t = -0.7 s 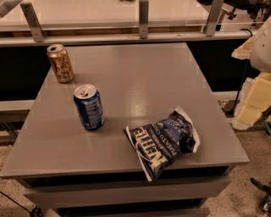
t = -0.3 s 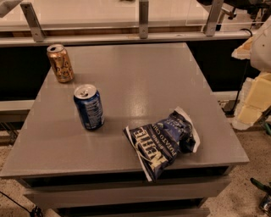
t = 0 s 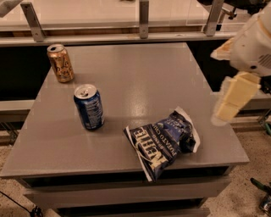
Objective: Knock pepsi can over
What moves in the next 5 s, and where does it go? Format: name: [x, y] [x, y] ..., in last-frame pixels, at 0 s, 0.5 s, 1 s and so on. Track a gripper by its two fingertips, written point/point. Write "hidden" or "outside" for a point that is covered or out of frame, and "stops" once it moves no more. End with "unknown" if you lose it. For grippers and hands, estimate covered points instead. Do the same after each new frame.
white gripper with yellow fingers: [217, 122]/[212, 56] [155, 117]/[148, 58] [132, 116]/[124, 59] [124, 118]/[115, 62] [108, 121]/[96, 67] [99, 127]/[87, 74] [96, 131]/[82, 80] [96, 135]/[81, 84] [96, 136]/[82, 88] [91, 132]/[84, 93] [87, 126]/[85, 96]

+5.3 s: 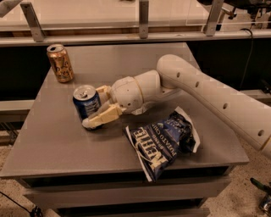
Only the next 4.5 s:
blue Pepsi can: [89, 108] [94, 100] [100, 91] [109, 84] [126, 76] [142, 69] [150, 71] [153, 77] [155, 80] [154, 81]
white gripper with yellow fingers: [86, 124]/[85, 97] [93, 116]/[90, 89] [101, 107]/[96, 81] [111, 99]/[106, 74] [127, 91]/[124, 70] [143, 83]/[142, 66] [150, 84]/[150, 68] [154, 90]/[154, 74] [155, 93]/[155, 76] [154, 95]/[154, 75]

